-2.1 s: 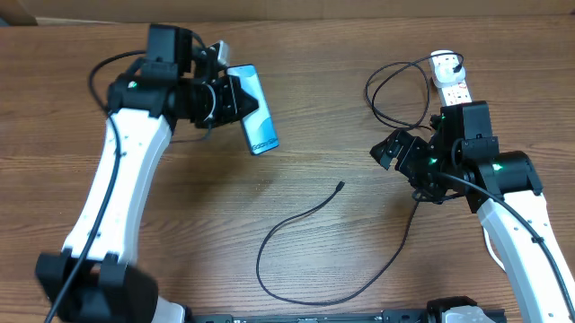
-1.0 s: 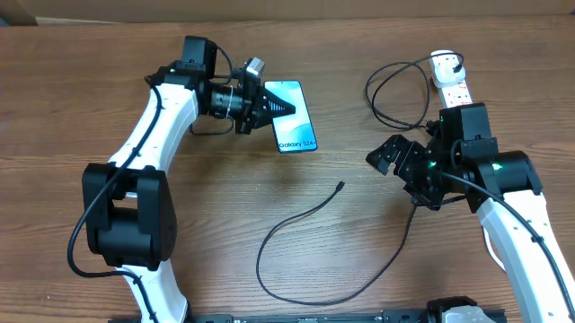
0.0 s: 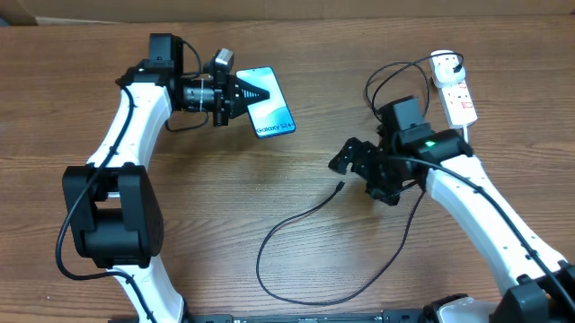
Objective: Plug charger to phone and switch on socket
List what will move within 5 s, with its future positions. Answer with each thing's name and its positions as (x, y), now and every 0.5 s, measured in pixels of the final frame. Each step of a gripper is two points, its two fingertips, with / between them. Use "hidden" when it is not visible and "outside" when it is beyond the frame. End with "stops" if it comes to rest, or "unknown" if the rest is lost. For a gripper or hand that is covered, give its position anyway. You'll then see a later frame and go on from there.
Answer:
Galaxy smartphone: (266, 102) (261, 100) (256, 99) (252, 98) stops
robot's left gripper: (266, 96)/(266, 96) (261, 95)/(261, 94) (251, 91)/(251, 91) stops
robot's right gripper: (333, 167)/(367, 190) (341, 171)/(361, 188) (342, 183)/(356, 194) (338, 191)/(351, 201) (342, 195)/(354, 204) (338, 198)/(349, 205) (340, 195)/(349, 200) (341, 192)/(347, 196) stops

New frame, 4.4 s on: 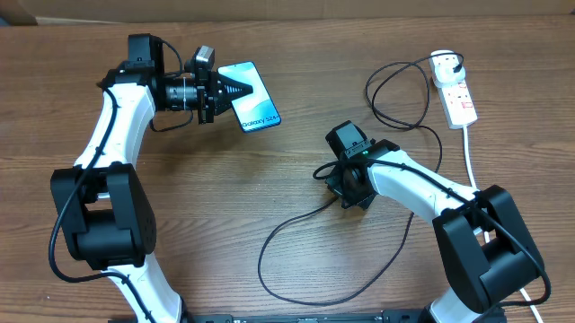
Galaxy smartphone: (249, 97) (249, 97) (249, 97) (249, 97) (249, 97) (249, 96) (250, 95) (267, 100) (275, 104) stops
robot's left gripper: (251, 91)/(251, 91) (251, 91)/(251, 91) (251, 91)/(251, 91) (251, 91)/(251, 91) (251, 91)/(251, 91) (251, 90)/(251, 90) (251, 89)/(251, 89) (270, 95)/(270, 95) (276, 97)/(276, 97) (279, 99)/(279, 98) (284, 101)/(284, 101)
robot's right gripper: (342, 191)/(346, 194) (342, 189)/(347, 192) (345, 191)/(345, 191) (342, 190)/(342, 190) (311, 202)/(311, 202) (295, 209)/(295, 209) (292, 207)/(292, 207) (293, 208)/(293, 208) (296, 215)/(296, 215) (295, 215)/(295, 215) (292, 208)/(292, 208)

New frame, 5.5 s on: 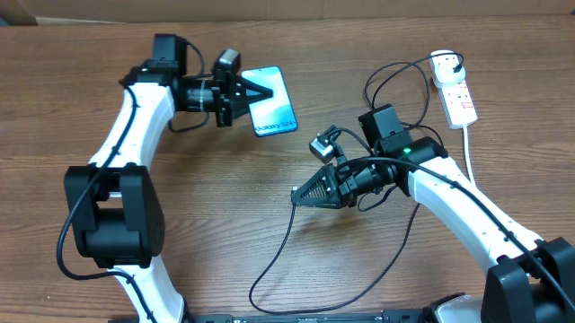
Galaxy smartphone: (270, 101) (264, 102) (253, 100) (249, 103) (251, 107) (254, 111) (256, 111) (257, 111) (251, 115) (242, 121) (242, 123)
robot's left gripper: (269, 95)/(269, 94) (265, 96)/(265, 95) (254, 94)/(254, 94) (250, 96)/(250, 96) (251, 102)/(251, 102) (258, 105)/(258, 105) (258, 105)/(258, 105) (258, 104)/(258, 104) (248, 112)/(248, 112) (244, 116)/(244, 116) (244, 119)/(244, 119)
robot's right gripper: (297, 201)/(297, 201) (299, 190)/(299, 190) (306, 186)/(306, 186) (309, 184)/(309, 184) (299, 183)/(299, 183) (292, 184)/(292, 184) (292, 184)/(292, 184) (291, 180)/(291, 180) (311, 179)/(311, 179) (354, 177)/(354, 177) (368, 185)/(368, 185)

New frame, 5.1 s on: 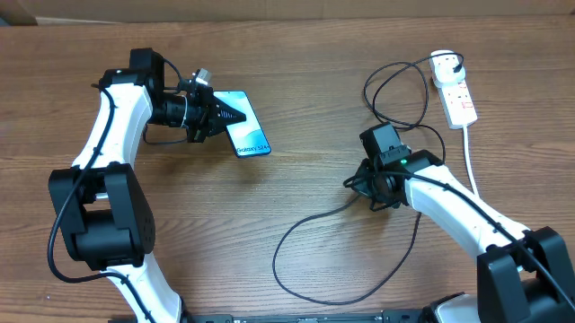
Galaxy smartphone: (243, 124) (249, 126) (259, 135) (274, 138) (261, 112) (271, 118) (266, 109) (272, 107) (280, 107) stops
robot's left gripper: (244, 119)/(244, 119) (250, 121)/(250, 121) (261, 131)/(261, 131) (282, 132)/(282, 132) (264, 110)/(265, 110) (274, 115)/(274, 115) (268, 105)/(268, 105) (276, 103)/(276, 103) (280, 105)/(281, 105) stops
robot's right gripper: (368, 188)/(368, 188) (364, 187)/(375, 192) (365, 191)/(383, 201) (381, 175)/(413, 199) (379, 173)/(414, 200) (368, 168)/(402, 196) (360, 164)/(391, 192) (346, 164)/(379, 190) (353, 173)/(387, 198) (362, 179)/(383, 198) (364, 185)/(378, 200)

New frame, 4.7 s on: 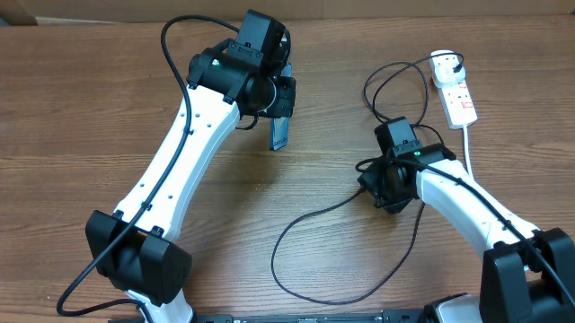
Galaxy smartphone: (280, 106) (280, 106) (280, 106) (280, 106) (280, 106) (280, 107) (280, 107) (280, 108) (280, 109) (282, 109) (295, 100)
robot's left gripper: (282, 103)/(282, 103) (282, 103)/(282, 103) (282, 103)/(282, 103) (282, 103)/(282, 103) (282, 104)/(282, 104) (282, 104)/(282, 104) (282, 105)/(282, 105) (282, 105)/(282, 105) (281, 106)/(282, 106) (282, 107)/(282, 107) (301, 101)/(301, 101)
robot's right gripper: (365, 184)/(382, 200) (364, 182)/(377, 196) (357, 186)/(369, 198) (359, 189)/(369, 199) (360, 192)/(367, 200) (367, 202)/(376, 211) (368, 201)/(374, 207) (366, 201)/(369, 204) (367, 201)/(368, 203) (367, 201)/(367, 201) (362, 193)/(362, 193)

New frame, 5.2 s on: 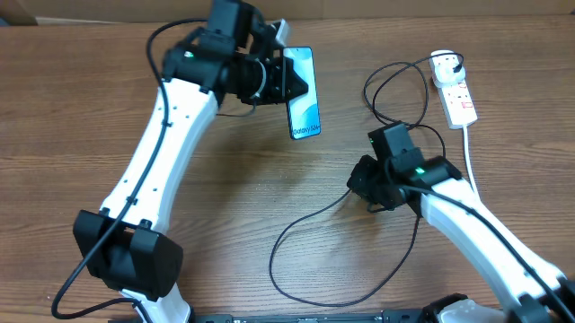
Galaxy smartphone: (302, 93) (303, 93) (304, 92) (304, 92) (301, 95) (300, 98) (299, 101) (298, 103) stops
robot's right gripper: (355, 185)/(355, 185) (323, 187)/(323, 187) (308, 211)/(308, 211) (315, 199)/(315, 199) (317, 187)/(317, 187) (312, 176)/(312, 176) (311, 177)/(311, 177) (305, 180)/(305, 180) (305, 178)/(305, 178) stops

